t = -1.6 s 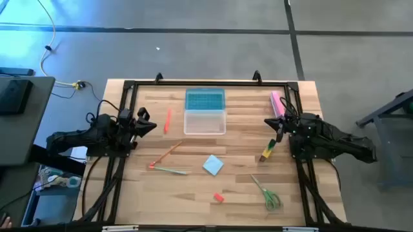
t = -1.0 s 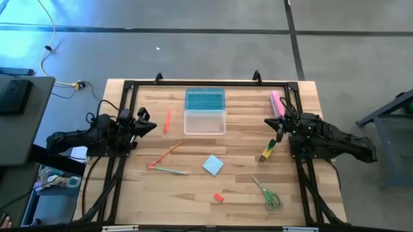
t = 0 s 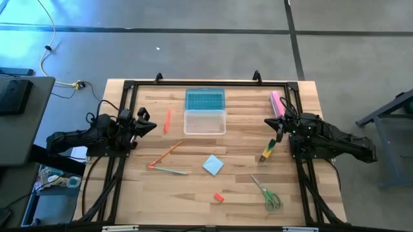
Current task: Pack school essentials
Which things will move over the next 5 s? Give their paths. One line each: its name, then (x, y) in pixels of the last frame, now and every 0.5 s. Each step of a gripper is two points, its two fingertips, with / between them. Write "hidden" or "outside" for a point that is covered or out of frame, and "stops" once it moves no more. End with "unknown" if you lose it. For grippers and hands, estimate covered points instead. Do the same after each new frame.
robot's left gripper: (156, 125)/(156, 125) (156, 125)/(156, 125) (156, 125)/(156, 125) (156, 125)/(156, 125) (156, 125)/(156, 125) (156, 125)/(156, 125) (156, 124)/(156, 124) (156, 124)/(156, 124) (156, 122)/(156, 122) (156, 117)/(156, 117) (156, 115)/(156, 115)
robot's right gripper: (264, 121)/(264, 120) (264, 121)/(264, 120) (264, 120)/(264, 120) (264, 121)/(264, 120) (264, 120)/(264, 120) (264, 120)/(264, 120) (264, 119)/(264, 119) (264, 120)/(264, 120) (262, 122)/(263, 122) (270, 125)/(270, 125) (272, 135)/(272, 135)

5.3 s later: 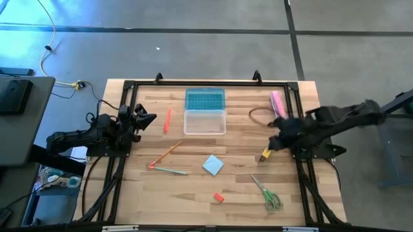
green-handled scissors: (268, 195) (268, 195) (268, 195) (268, 195) (268, 195) (268, 195) (268, 195) (268, 195) (263, 199) (247, 198) (221, 172)
robot's right gripper: (269, 150)/(269, 150) (273, 175)/(273, 175) (271, 198)/(277, 197) (276, 202)/(282, 201) (272, 203)/(278, 201) (271, 201)/(277, 199) (271, 202)/(276, 201) (272, 204)/(275, 203) (272, 204)/(273, 204) (251, 208)/(251, 207) (225, 181)/(225, 180)

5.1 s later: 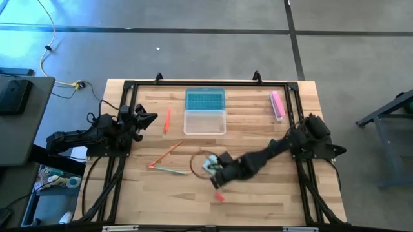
green-handled scissors: (216, 166) (205, 137) (207, 124) stops
robot's left gripper: (157, 115)/(157, 115) (158, 117)/(158, 117) (158, 117)/(158, 117) (158, 117)/(158, 117) (158, 117)/(158, 117) (158, 117)/(158, 117) (158, 116)/(158, 116) (160, 115)/(160, 117) (156, 108)/(155, 111) (159, 105)/(161, 108) (161, 116)/(167, 117)
robot's right gripper: (220, 174)/(220, 173) (209, 143)/(209, 142) (213, 119)/(213, 118) (216, 126)/(216, 125) (219, 128)/(219, 127) (218, 129)/(220, 126) (217, 126)/(220, 122) (223, 114)/(227, 112) (235, 106)/(240, 104) (252, 97)/(257, 95) (255, 97)/(259, 93)

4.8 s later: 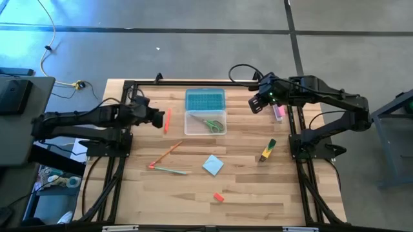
coral red pen: (167, 121) (167, 121) hidden hidden hidden hidden hidden (199, 107) (200, 114) (202, 122) (202, 125)
robot's left gripper: (159, 110)/(165, 112) (162, 121)/(168, 123) (164, 125)/(170, 126) (163, 126)/(169, 127) (165, 127)/(167, 128) (164, 126)/(166, 127) (180, 116)/(182, 116) (195, 111)/(196, 113) (200, 118)/(200, 120) (200, 127)/(200, 130) (197, 126)/(197, 132)

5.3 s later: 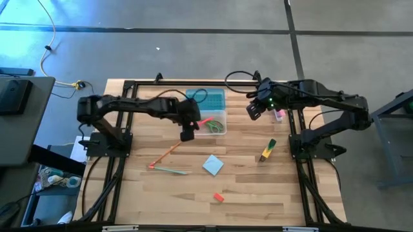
robot's left gripper: (195, 121)/(196, 128) (184, 122)/(185, 129) (172, 129)/(173, 135) (169, 130)/(169, 136) (168, 126)/(169, 132) (168, 126)/(169, 132) (160, 132)/(162, 138) stops
robot's right gripper: (250, 103)/(255, 100) (225, 115)/(228, 111) (207, 133)/(210, 128) (207, 153)/(211, 148) (220, 165)/(225, 162) (219, 179)/(225, 173) (221, 192)/(227, 185) (213, 196)/(219, 189) (216, 199)/(221, 192) (218, 202)/(224, 194) (222, 198)/(223, 196)

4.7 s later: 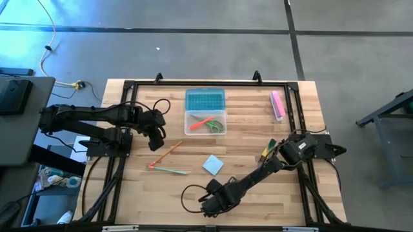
robot's left gripper: (161, 133)/(163, 138) (160, 131)/(163, 137) (160, 134)/(162, 139) (154, 134)/(156, 140) (153, 133)/(155, 138) (154, 131)/(156, 137) (157, 131)/(158, 136) (155, 132)/(157, 137) (153, 139)/(157, 144) (152, 150)/(156, 155) (151, 157)/(156, 162)
robot's right gripper: (220, 200)/(224, 195) (222, 198)/(223, 196) (214, 197)/(216, 195) (207, 163)/(209, 161) (205, 133)/(206, 132) (205, 125)/(206, 123) (208, 131)/(211, 128) (205, 118)/(210, 112) (216, 93)/(221, 88) (221, 87)/(226, 82) (222, 88)/(226, 82)

